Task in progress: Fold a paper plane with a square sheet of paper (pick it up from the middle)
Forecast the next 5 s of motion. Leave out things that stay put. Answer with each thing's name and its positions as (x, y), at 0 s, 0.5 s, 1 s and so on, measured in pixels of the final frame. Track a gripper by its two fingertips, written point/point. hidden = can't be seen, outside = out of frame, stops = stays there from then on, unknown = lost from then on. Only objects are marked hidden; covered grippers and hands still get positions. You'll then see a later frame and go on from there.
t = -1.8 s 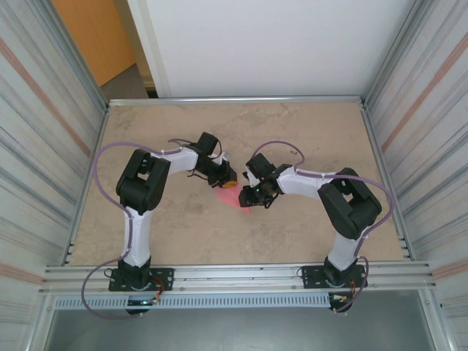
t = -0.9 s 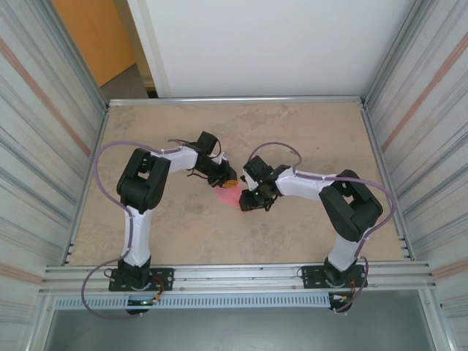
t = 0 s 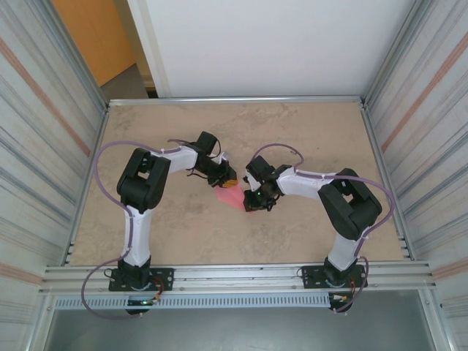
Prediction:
robot's right gripper: (247, 209)/(250, 208) (247, 209)/(250, 208) (247, 209)/(250, 208) (247, 209)/(250, 208) (245, 201)/(252, 201) (240, 199)/(241, 199) (241, 201)/(241, 201) (242, 203)/(242, 203) (246, 208)/(247, 208) (254, 215)/(255, 215) (241, 201)/(242, 201)

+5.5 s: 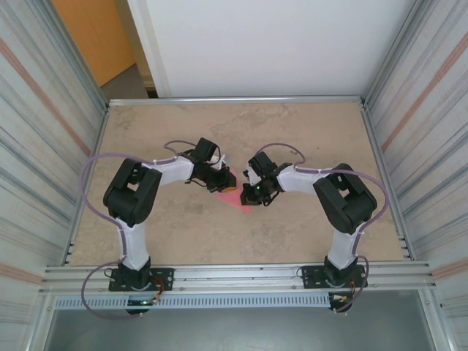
pink folded paper: (231, 188) (231, 188) (230, 189) (230, 189) (230, 189) (230, 188) (229, 186) (228, 176) (230, 155) (231, 150) (233, 149)
robot's left gripper: (236, 189)/(238, 188) (236, 193)/(238, 192) (229, 187)/(231, 187) (213, 175)/(214, 174) (203, 166)/(207, 163) (204, 179)/(212, 172) (208, 177)/(215, 170) (213, 169)/(220, 162) (231, 160)/(235, 157) (234, 156)/(235, 155) (233, 159)/(234, 159)
robot's right gripper: (242, 203)/(243, 203) (242, 203)/(243, 203) (243, 204)/(243, 204) (243, 204)/(243, 204) (235, 197)/(242, 198) (241, 180)/(248, 181) (235, 183)/(238, 183) (233, 164)/(233, 164) (235, 148)/(235, 148) (237, 143)/(238, 143) (252, 139)/(258, 143)

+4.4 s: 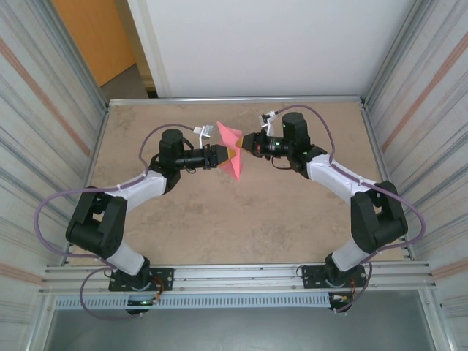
pink folded paper: (230, 150) (232, 149) (227, 148) (196, 167) (206, 173) (211, 177) (213, 183) (214, 181) (220, 182) (234, 187) (235, 187)
robot's left gripper: (234, 157)/(235, 155) (234, 158)/(234, 158) (227, 157)/(229, 157) (205, 175)/(206, 175) (207, 181)/(209, 182) (212, 182)/(218, 187) (224, 190)/(238, 194) (204, 180)/(216, 177) (211, 185)/(221, 181) (227, 193)/(232, 189) (227, 192)/(230, 190)
robot's right gripper: (237, 143)/(237, 144) (246, 141)/(251, 145) (272, 145)/(281, 150) (285, 150)/(296, 156) (286, 154)/(296, 159) (284, 154)/(296, 161) (282, 155)/(295, 163) (271, 153)/(291, 164) (263, 162)/(281, 173) (250, 182)/(260, 189) (244, 187)/(250, 192)

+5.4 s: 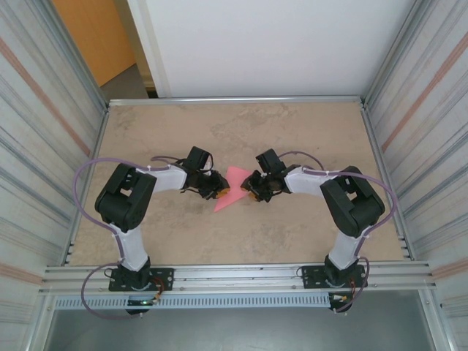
pink folded paper: (235, 187) (235, 187) (234, 187) (235, 186) (240, 182) (243, 182) (245, 184) (250, 187) stops
robot's left gripper: (227, 192)/(229, 190) (227, 193)/(230, 190) (227, 193)/(230, 190) (225, 181)/(231, 177) (231, 189)/(242, 192) (237, 188)/(245, 195) (239, 191)/(244, 195) (243, 196)/(246, 199) stops
robot's right gripper: (243, 189)/(249, 194) (239, 189)/(244, 194) (239, 188)/(241, 191) (241, 186)/(241, 186) (247, 181)/(247, 182) (248, 182)/(249, 182) (249, 185)/(250, 185) (257, 178)/(264, 188) (265, 178)/(274, 188) (257, 187)/(267, 199) (255, 189)/(260, 195)

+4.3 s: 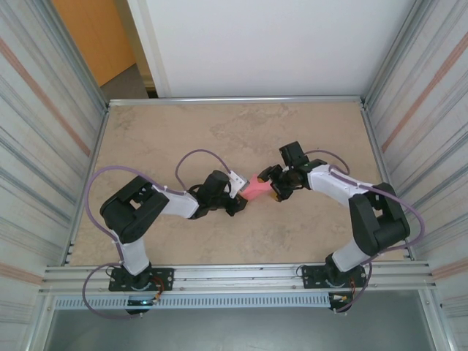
robot's right gripper: (260, 181)/(270, 193) (255, 190)/(263, 200) (257, 191)/(257, 191) (256, 190)/(256, 191) (256, 190)/(257, 191) (263, 180)/(270, 190) (267, 177)/(277, 189) (263, 179)/(278, 188) (251, 186)/(265, 193) (248, 185)/(261, 191) (249, 187)/(261, 192)

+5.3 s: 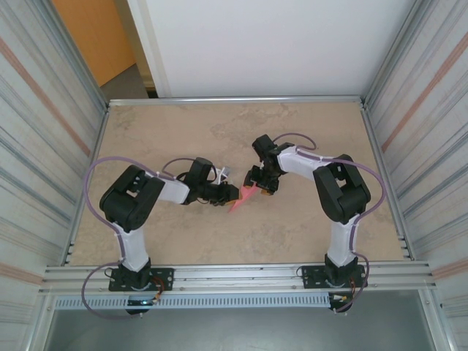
robot's left gripper: (239, 199)/(242, 198) (233, 199)/(238, 197) (232, 204)/(237, 203) (232, 205)/(236, 205) stops
robot's right gripper: (248, 187)/(261, 192) (249, 188)/(262, 192) (249, 187)/(262, 192) (249, 188)/(262, 192) (249, 188)/(262, 192) (250, 176)/(263, 181) (239, 182)/(243, 184) (242, 186)/(245, 187) (245, 188)/(248, 189) stops

